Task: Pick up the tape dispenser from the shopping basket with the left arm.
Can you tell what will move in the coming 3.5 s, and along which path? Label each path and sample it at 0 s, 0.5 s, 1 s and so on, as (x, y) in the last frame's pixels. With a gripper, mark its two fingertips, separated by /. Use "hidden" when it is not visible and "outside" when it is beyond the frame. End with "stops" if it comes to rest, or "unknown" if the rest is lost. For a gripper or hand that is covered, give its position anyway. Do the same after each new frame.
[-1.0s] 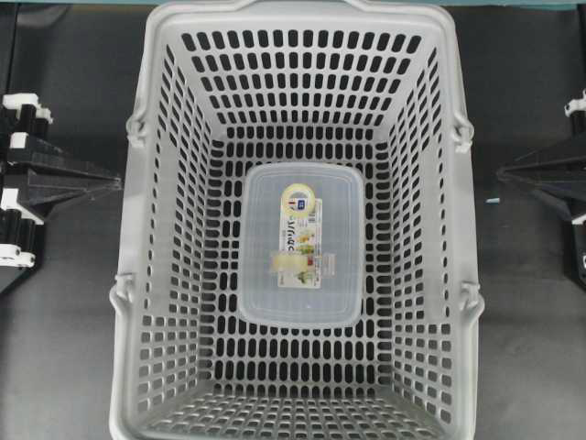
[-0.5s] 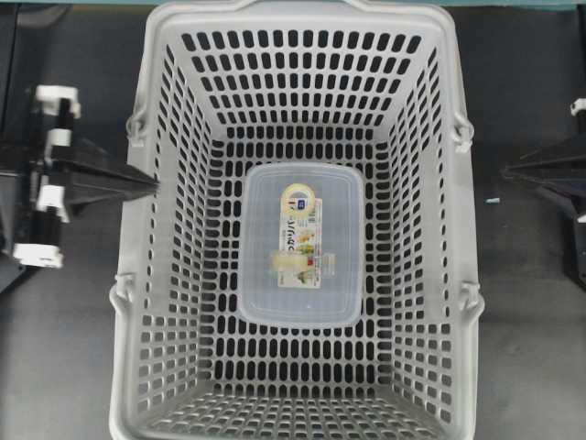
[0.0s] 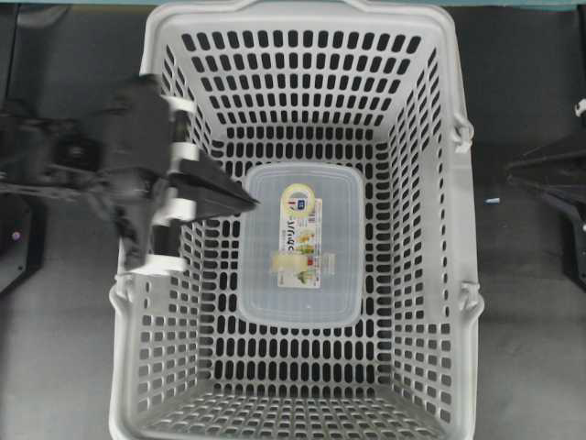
clear tape dispenser with yellowish tape: (302, 264) (302, 264) (302, 264) (305, 258) (317, 225) (323, 213) stops
left gripper: (258, 201)/(257, 206) (295, 200)/(292, 263) (298, 225)/(294, 282) (296, 231)/(293, 270) (304, 208)/(301, 235) (308, 200)/(305, 222) stops
right gripper: (505, 166)/(506, 175) (512, 143)/(517, 199) (522, 142)/(529, 198) (526, 142)/(532, 199) (528, 141)/(534, 198) stops

